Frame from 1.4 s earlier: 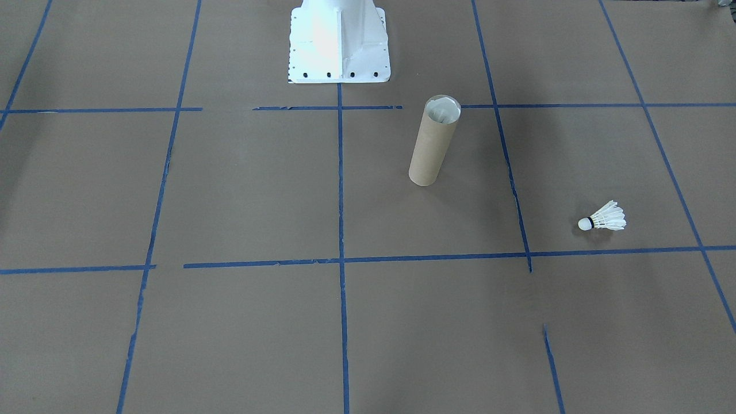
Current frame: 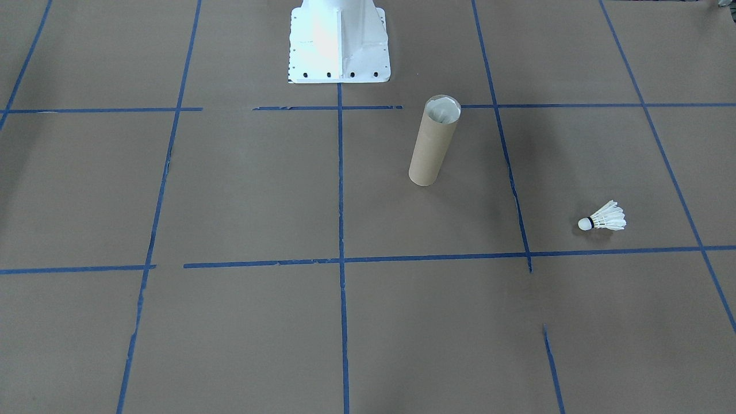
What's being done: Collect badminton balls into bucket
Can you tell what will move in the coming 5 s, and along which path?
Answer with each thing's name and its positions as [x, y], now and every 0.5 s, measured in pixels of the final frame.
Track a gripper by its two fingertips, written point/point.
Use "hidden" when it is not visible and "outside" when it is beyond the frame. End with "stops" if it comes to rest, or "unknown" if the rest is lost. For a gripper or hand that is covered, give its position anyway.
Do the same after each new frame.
white feather shuttlecock: [605, 219] [605, 219] [605, 219] [605, 219] [605, 219] [605, 219] [605, 219] [602, 216] [598, 213] [589, 204] [561, 174]
black two-finger gripper: outside outside outside [689, 186]/[716, 190] [662, 193]/[689, 198] [635, 201]/[661, 206] [608, 208]/[634, 215] [603, 206]/[620, 211] [598, 204]/[608, 208] [588, 196]/[591, 198] [556, 166]/[560, 168]

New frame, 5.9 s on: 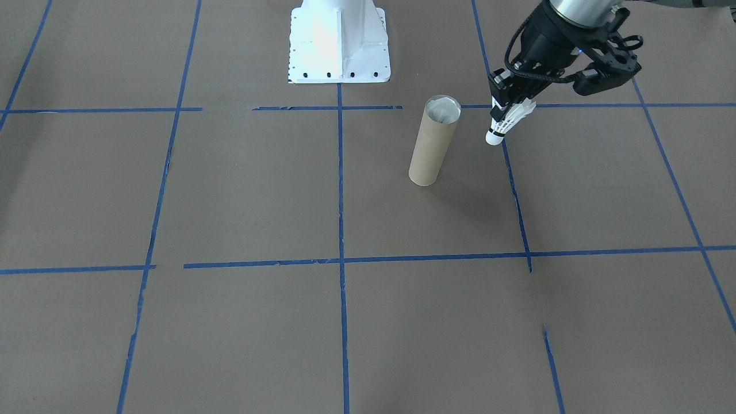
white feather shuttlecock: [508, 120] [484, 101] [466, 89] [460, 92] [454, 96] [449, 103] [444, 109] stops
black two-finger gripper: [499, 113]/[504, 114] [474, 96]/[479, 97] [455, 86]/[460, 87] [449, 89]/[454, 91] [447, 94]/[455, 94] [467, 106]/[495, 102] [487, 117]/[535, 110] [499, 124]/[559, 115] outside outside outside

